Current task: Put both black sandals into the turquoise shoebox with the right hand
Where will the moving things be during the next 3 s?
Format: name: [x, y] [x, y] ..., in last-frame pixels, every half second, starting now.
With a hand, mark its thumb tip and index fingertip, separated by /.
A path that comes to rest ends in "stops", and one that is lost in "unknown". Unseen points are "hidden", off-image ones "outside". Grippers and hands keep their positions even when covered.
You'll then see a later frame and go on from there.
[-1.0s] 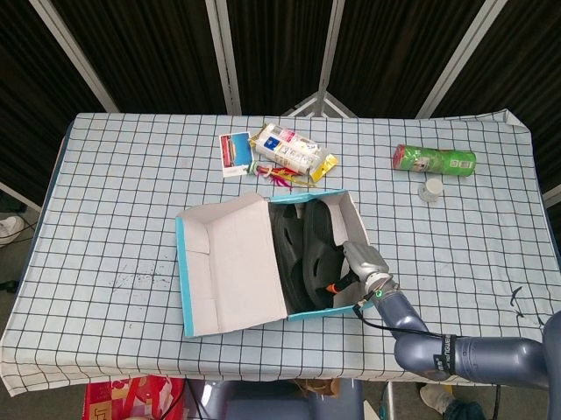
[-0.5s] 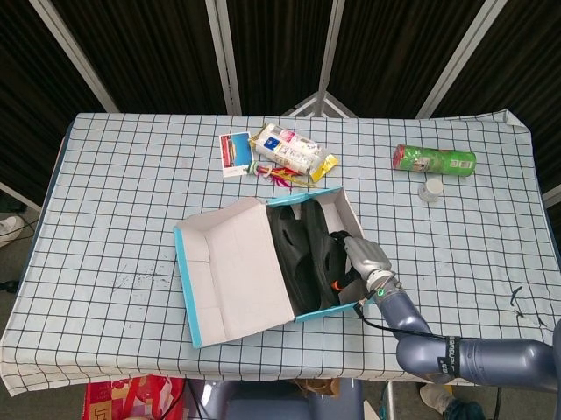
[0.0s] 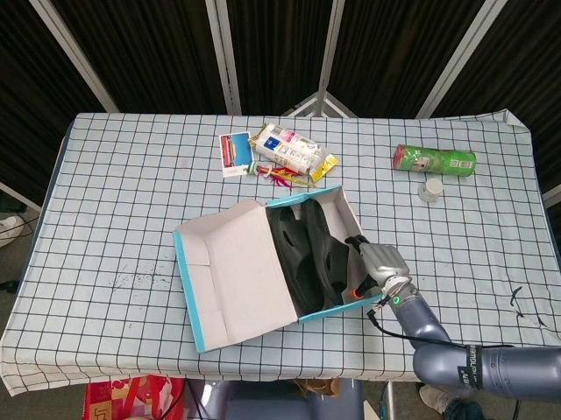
right robot hand: [352, 292]/[345, 241] [352, 256]/[350, 232] [321, 245]/[319, 241] [315, 259]/[309, 255] [313, 250]/[306, 245] [357, 278]/[348, 248] [449, 310]/[445, 269]

